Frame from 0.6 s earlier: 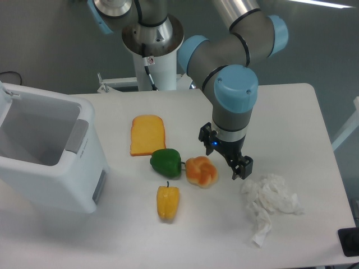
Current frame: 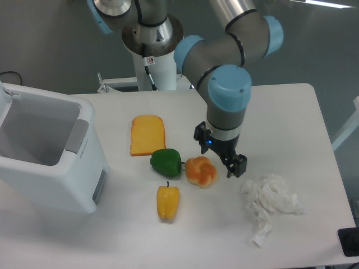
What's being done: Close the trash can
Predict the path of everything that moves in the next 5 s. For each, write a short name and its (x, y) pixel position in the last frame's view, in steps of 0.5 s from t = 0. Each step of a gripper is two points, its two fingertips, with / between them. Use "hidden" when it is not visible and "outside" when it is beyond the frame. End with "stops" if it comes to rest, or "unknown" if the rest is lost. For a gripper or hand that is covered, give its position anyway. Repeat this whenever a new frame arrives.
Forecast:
white trash can lid: hidden hidden hidden hidden hidden hidden hidden hidden (0, 92) (5, 102) (9, 112)
gripper: (230, 175)/(206, 153) (204, 148)/(180, 128) (156, 109)/(131, 91) (88, 85)/(61, 66) (41, 68)/(11, 46) (7, 60)/outside outside outside (20, 78)/outside (45, 88)/outside (65, 112)/(21, 99)

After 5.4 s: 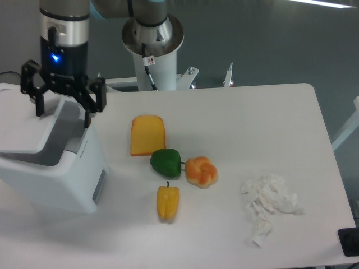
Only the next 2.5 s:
white trash can lid: (20, 118) (28, 123) (30, 126) stops
gripper: (87, 125)/(43, 115) (99, 134)/(58, 125) (105, 144)/(65, 136) (113, 145)/(71, 138) (175, 149)/(132, 146) (257, 157)/(220, 146)

